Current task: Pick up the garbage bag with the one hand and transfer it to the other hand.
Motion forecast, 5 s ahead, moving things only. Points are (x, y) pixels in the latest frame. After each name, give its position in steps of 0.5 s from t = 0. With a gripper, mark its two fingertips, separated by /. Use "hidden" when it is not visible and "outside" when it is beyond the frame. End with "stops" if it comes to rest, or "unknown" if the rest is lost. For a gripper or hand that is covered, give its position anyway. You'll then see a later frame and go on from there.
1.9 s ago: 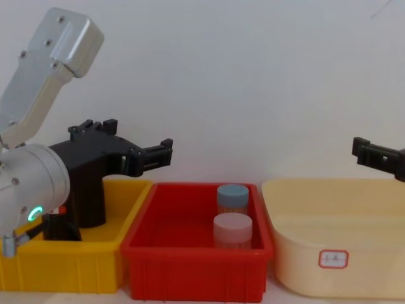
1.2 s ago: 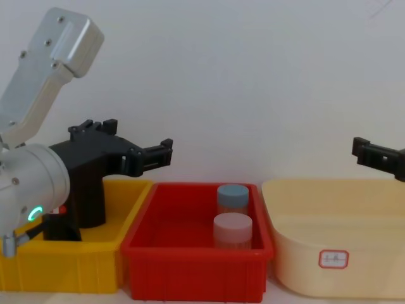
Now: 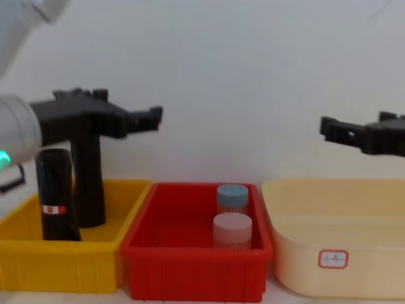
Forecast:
robot's left gripper: (110, 92)/(162, 112) (47, 59)/(95, 71) outside/(31, 83) outside/(15, 111) (4, 130)/(39, 134) (19, 146)/(54, 148) (38, 149)/(71, 152) (50, 141)/(81, 145) (40, 138)/(72, 142) (38, 139)/(70, 144) (45, 139)/(77, 143)
robot's right gripper: (323, 123)/(378, 117) (273, 99)/(327, 97) (235, 114)/(287, 111) (207, 130)/(258, 128) (196, 136)/(247, 134) (189, 135)/(239, 134) (186, 134)/(237, 134) (184, 134)/(235, 135) (181, 137)/(231, 137) (179, 139)/(230, 139) (180, 140)/(232, 140)

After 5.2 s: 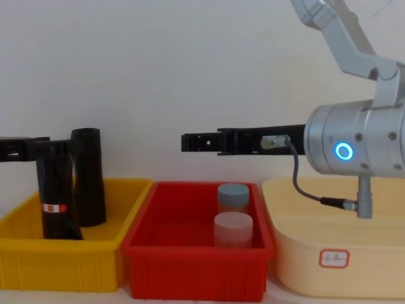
robot's left gripper: (52, 140)/(83, 144) (61, 146)/(93, 151) (70, 155)/(102, 160) (66, 166)/(101, 172) (58, 171)/(94, 178) (55, 172)/(92, 180) stops
robot's right gripper: (181, 141)/(233, 140) (184, 143)/(236, 142) (190, 146)/(241, 146) (191, 148)/(242, 148) (191, 153)/(242, 152) (191, 182)/(240, 174) (183, 207)/(228, 193) (188, 214)/(231, 198) (196, 222)/(237, 206) (197, 234)/(237, 217) (202, 235)/(232, 223)

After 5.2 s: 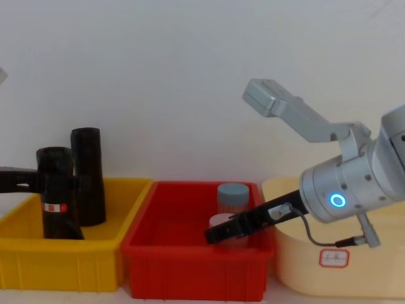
black garbage bag roll with label: (59, 206) (58, 206) (56, 205) (61, 184) (71, 150) (103, 70) (146, 44) (171, 45) (180, 49) (183, 50) (193, 50)
toothpick jar with pink lid: (228, 246) (228, 246) (228, 246) (233, 233) (242, 208) (279, 140) (347, 102) hidden hidden hidden (404, 212)
robot's left gripper: (54, 173)/(91, 180) (59, 174)/(87, 179) (64, 175)/(82, 178) (65, 174)/(80, 177) (76, 123)/(90, 125) (108, 36)/(121, 38) (156, 4)/(167, 5) (182, 11)/(192, 12) (191, 15)/(201, 15) (194, 16)/(204, 17) (198, 16)/(207, 17)
robot's right gripper: (204, 235)/(230, 224) (204, 236)/(231, 224) (204, 236)/(231, 225) (204, 236)/(231, 224) (215, 198)/(241, 186) (252, 128)/(279, 116) (318, 84)/(348, 70) (390, 102)/outside outside (404, 168)/outside (399, 174)/outside

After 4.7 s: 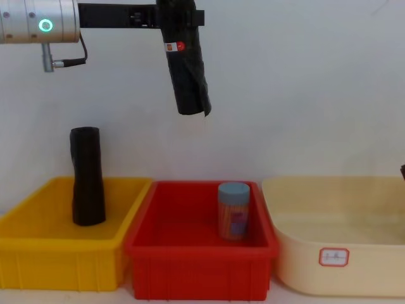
black garbage bag roll with label: (184, 50) (199, 51) (247, 58) (267, 61) (274, 63) stops
robot's left gripper: (194, 16)/(204, 17) (210, 16)/(220, 17) (260, 21)/(270, 23) (282, 25)/(293, 28) (289, 26)/(300, 29) stops
robot's right gripper: (401, 172)/outside (394, 170)/outside (372, 148)/outside (334, 122)/(372, 106) (311, 110)/(347, 93) (297, 97)/(335, 82) (282, 82)/(317, 65) (267, 70)/(299, 51) (264, 71)/(296, 52) (256, 88)/(289, 69) (245, 88)/(278, 70)

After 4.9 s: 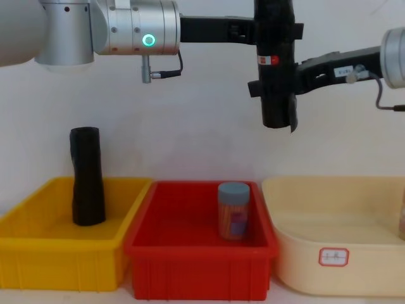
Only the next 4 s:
black garbage bag roll with label: (277, 63) (275, 63) (270, 63) (268, 63) (267, 63) (276, 61) (311, 102) (352, 154) (392, 206)
robot's left gripper: (291, 26)/(302, 29) (291, 26)/(302, 29) (291, 26)/(302, 29) (291, 27)/(302, 29) (291, 26)/(303, 30) (285, 25)/(311, 32) stops
robot's right gripper: (247, 87)/(281, 69) (234, 88)/(267, 70) (228, 86)/(256, 71) (230, 83)/(250, 73) (230, 83)/(249, 73) (237, 82)/(257, 72) (280, 81)/(301, 71) (335, 80)/(365, 70) (374, 82)/outside

